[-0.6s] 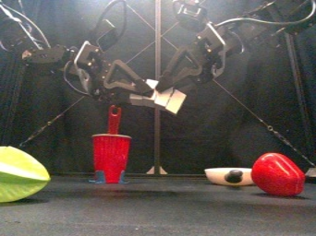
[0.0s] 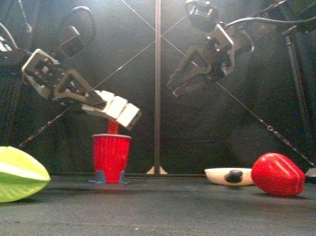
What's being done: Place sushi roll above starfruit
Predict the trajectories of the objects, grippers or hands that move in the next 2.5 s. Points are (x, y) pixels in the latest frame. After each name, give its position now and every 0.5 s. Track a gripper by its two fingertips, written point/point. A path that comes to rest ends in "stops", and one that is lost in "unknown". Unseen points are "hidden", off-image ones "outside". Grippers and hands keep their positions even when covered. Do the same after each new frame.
white segmented sushi roll: (113, 109) (105, 129) (98, 148) (91, 165) (85, 171) (80, 175)
left gripper: (105, 105)/(103, 103) (98, 126)/(97, 121) (90, 146)/(91, 139) (83, 162)/(87, 155) (79, 166)/(85, 161) (76, 169)/(84, 167)

